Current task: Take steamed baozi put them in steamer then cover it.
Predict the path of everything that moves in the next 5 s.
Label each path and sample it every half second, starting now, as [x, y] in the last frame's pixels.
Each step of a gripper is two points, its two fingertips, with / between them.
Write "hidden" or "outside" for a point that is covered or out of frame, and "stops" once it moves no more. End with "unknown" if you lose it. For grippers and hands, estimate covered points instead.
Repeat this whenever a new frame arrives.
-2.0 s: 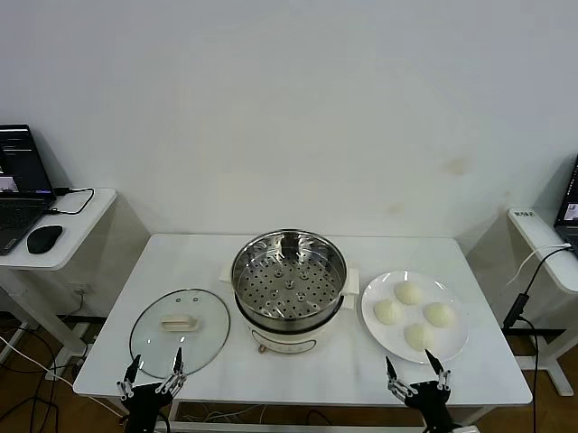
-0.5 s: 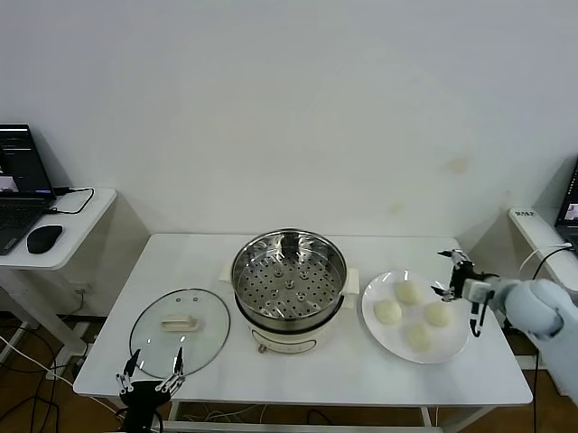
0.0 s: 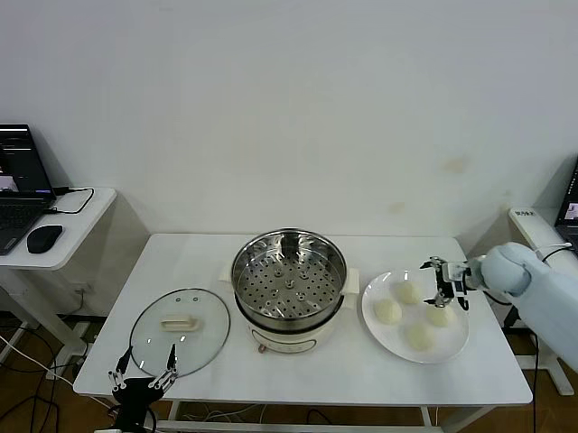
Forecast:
white baozi: [408, 292] [408, 292] [408, 292] [408, 290] [413, 281] [395, 230] [359, 239] [324, 249] [289, 258] stops
robot's left gripper: [130, 346]/[172, 344] [121, 346]/[164, 344] [118, 345]/[161, 343] [117, 345]/[160, 342] [120, 341]/[163, 339] [123, 337]/[165, 335] [113, 334]/[156, 332] [107, 335]/[151, 332] [108, 334]/[151, 331] [107, 331]/[151, 328] [113, 323]/[157, 322]
robot's right gripper: [420, 272]/[424, 302] [410, 276]/[417, 304] [408, 279]/[416, 306] [410, 284]/[415, 303] [412, 262]/[418, 282] [372, 213]/[380, 235] [305, 224]/[319, 243] [284, 246]/[303, 259] [280, 252]/[303, 263] [282, 231]/[308, 251] [357, 227]/[373, 259]

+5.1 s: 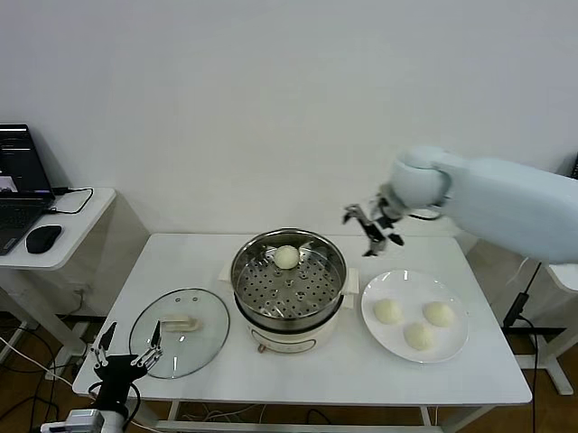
white baozi: [387, 311] [387, 311] [387, 311] [387, 311] [387, 311] [384, 286] [380, 260] [355, 241] [298, 256] [269, 268] [258, 276]
robot's left gripper: [114, 323]/[158, 322] [108, 322]/[152, 322] [104, 325]/[148, 324] [102, 325]/[146, 324] [103, 327]/[147, 325] [102, 326]/[147, 324] [108, 321]/[151, 320] [106, 318]/[150, 318] [96, 319]/[142, 318] stops
robot's right gripper: [373, 234]/[387, 267] [407, 275]/[417, 307] [403, 293]/[411, 325] [391, 296]/[398, 325] [389, 300]/[394, 325] [392, 298]/[396, 317] [393, 255]/[396, 276] [340, 225]/[342, 247] [284, 249]/[285, 271] [264, 265]/[263, 286] [268, 257]/[266, 288]

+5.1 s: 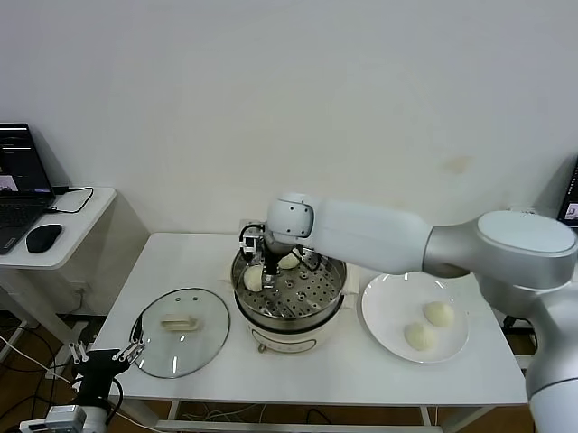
white baozi: [419, 336] [419, 336] [419, 336] [419, 336] [419, 336] [419, 336] [420, 332] [420, 314] [401, 268] [347, 244] [298, 268]
robot's left gripper: [94, 317]/[140, 315] [97, 317]/[143, 316] [101, 323]/[147, 323] [99, 329]/[145, 328] [94, 331]/[141, 329] [95, 329]/[141, 327] [95, 330]/[141, 328] [96, 326]/[142, 324] [99, 322]/[144, 321] [93, 320]/[139, 318] [88, 318]/[135, 315]
robot's right gripper: [273, 251]/[272, 282] [342, 240]/[350, 273] [410, 286]/[422, 321] [430, 314]/[443, 348] [426, 320]/[438, 353] [419, 321]/[429, 352] [420, 325]/[426, 346] [423, 305]/[429, 326] [399, 241]/[404, 262] [329, 233]/[339, 253] [283, 269]/[301, 287]

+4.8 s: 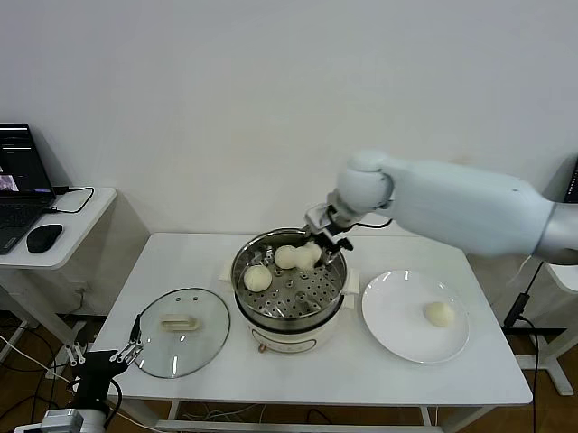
white baozi: [307, 256] [284, 286] [282, 300] stops
white baozi: [439, 314] [439, 314] [439, 314] [439, 314] [439, 314] [439, 314] [439, 314] [439, 314] [438, 312] [438, 310] [411, 284]
robot's right gripper: [296, 255]/[310, 274] [277, 283]/[298, 298] [273, 295]/[297, 308] [275, 273]/[306, 293] [343, 247]/[363, 278] [422, 274]/[435, 307] [447, 293]/[458, 324] [442, 296]/[451, 326] [438, 300]/[445, 324] [439, 302]/[445, 321] [435, 278]/[440, 298]

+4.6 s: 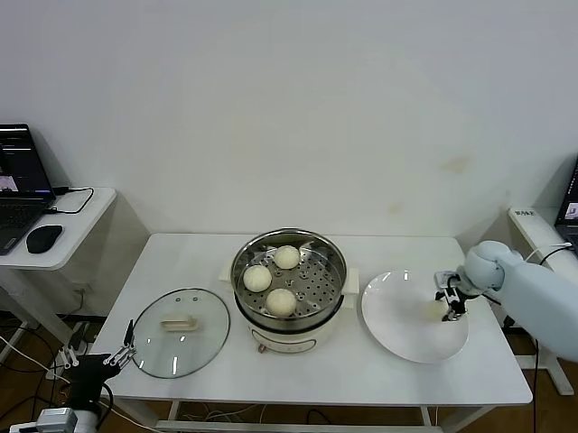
white baozi: [438, 309] [404, 278] [371, 247] [332, 252] [310, 264] [312, 272] [313, 277] stops
robot's left gripper: [84, 322]/[130, 320] [88, 318]/[134, 316] [88, 316]/[134, 314] [86, 317]/[132, 315] [86, 317]/[132, 314] [87, 317]/[132, 314] [90, 316]/[135, 314] [97, 318]/[141, 316] [106, 319]/[150, 320] [126, 309]/[158, 327] [156, 312]/[167, 336]
robot's right gripper: [441, 300]/[446, 320] [428, 269]/[434, 289] [370, 230]/[374, 252] [317, 241]/[318, 263] [315, 262]/[315, 283] [319, 261]/[319, 290] [318, 248]/[314, 280] [333, 234]/[316, 264] [378, 217]/[346, 236] [462, 288]/[424, 292] [501, 340]/[459, 337]

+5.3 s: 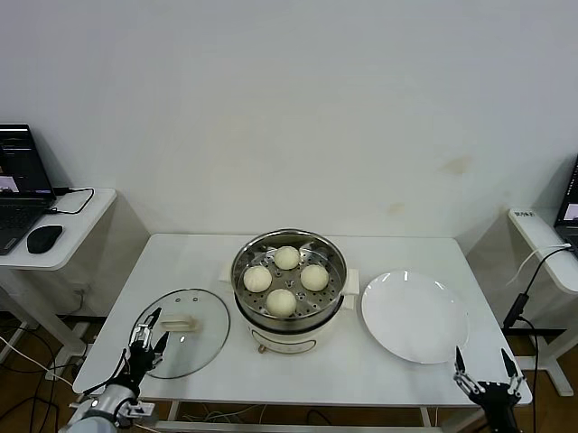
glass lid with cream handle: [180, 333] [180, 333] [180, 333] [175, 331] [170, 329] [165, 327] [137, 298] [162, 266] [222, 260] [244, 264] [266, 268]
robot's left gripper: [162, 309]/[170, 332] [173, 299]/[179, 322] [175, 289]/[181, 312] [173, 298]/[177, 311] [173, 304]/[174, 306] [159, 296]/[160, 299] [128, 264]/[130, 266] [146, 230]/[148, 232] [210, 224]/[212, 227] [254, 226]/[255, 229] [280, 231]/[281, 234]
robot's right gripper: [508, 354]/[465, 349] [513, 366]/[469, 360] [514, 371]/[470, 366] [510, 371]/[467, 366] [508, 371]/[465, 367] [499, 368]/[457, 364] [491, 365]/[449, 364] [483, 364]/[440, 364] [482, 365]/[439, 367] [480, 365]/[437, 369] [476, 367]/[435, 371]

